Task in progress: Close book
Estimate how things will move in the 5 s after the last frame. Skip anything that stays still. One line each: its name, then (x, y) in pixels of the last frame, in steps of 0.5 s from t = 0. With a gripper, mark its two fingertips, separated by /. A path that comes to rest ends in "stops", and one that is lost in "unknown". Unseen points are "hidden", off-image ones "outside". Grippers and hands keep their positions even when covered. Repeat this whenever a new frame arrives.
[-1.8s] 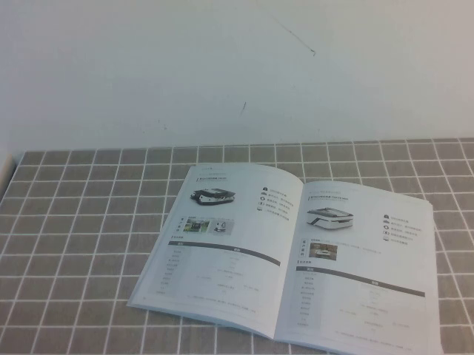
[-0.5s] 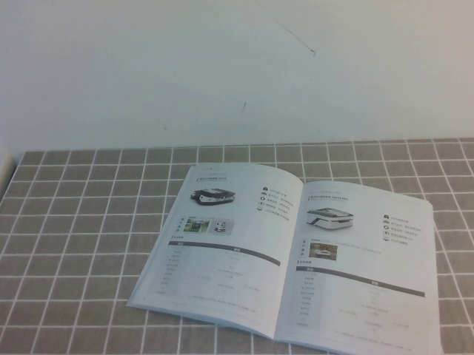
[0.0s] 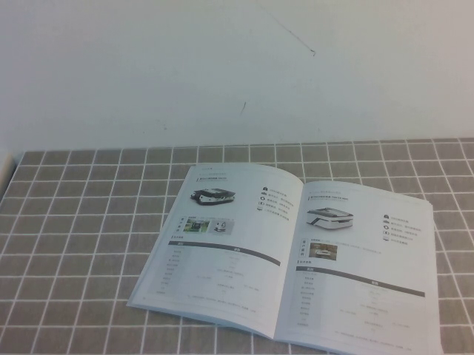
left gripper: outside outside outside outside outside outside outside outside (112, 206)/(111, 194) (140, 209)/(138, 198) (152, 216)/(150, 207)
right gripper: outside outside outside outside outside outside outside outside (413, 229)/(409, 218) (398, 262)/(393, 252) (391, 273)/(387, 263)

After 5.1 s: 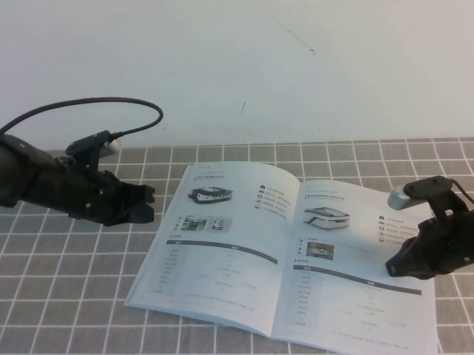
printed product catalog book: (287, 255) (287, 255) (290, 253) (293, 251) (321, 248) (348, 246) (350, 248) (353, 249) (355, 251) (357, 260) (358, 266)
left gripper: (153, 217)/(152, 209) (150, 224)/(150, 217) (165, 229)/(164, 222) (179, 234)/(179, 227) (238, 211)/(238, 204) (298, 188)/(298, 181) (304, 167)/(304, 160) (311, 146)/(311, 138) (317, 126)/(317, 117) (277, 82)/(277, 72) (218, 59)/(219, 48)
right gripper: (390, 274)/(386, 264) (390, 274)/(385, 264) (390, 274)/(385, 264) (390, 274)/(385, 263) (390, 274)/(385, 263) (390, 274)/(385, 263) (395, 272)/(390, 262) (399, 271)/(395, 261) (404, 269)/(399, 260) (410, 222)/(404, 212) (390, 220)/(384, 211)

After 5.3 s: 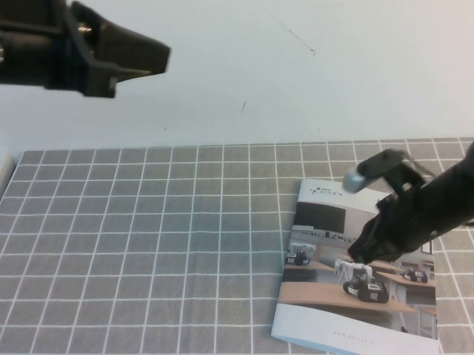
left gripper: (166, 65)/(170, 53) outside outside outside (33, 235)/(29, 223) (88, 261)/(83, 247) (60, 245)/(53, 231) outside outside outside outside
right gripper: (354, 260)/(349, 251) (399, 212)/(393, 202) (444, 163)/(438, 153) outside outside outside outside outside outside outside outside

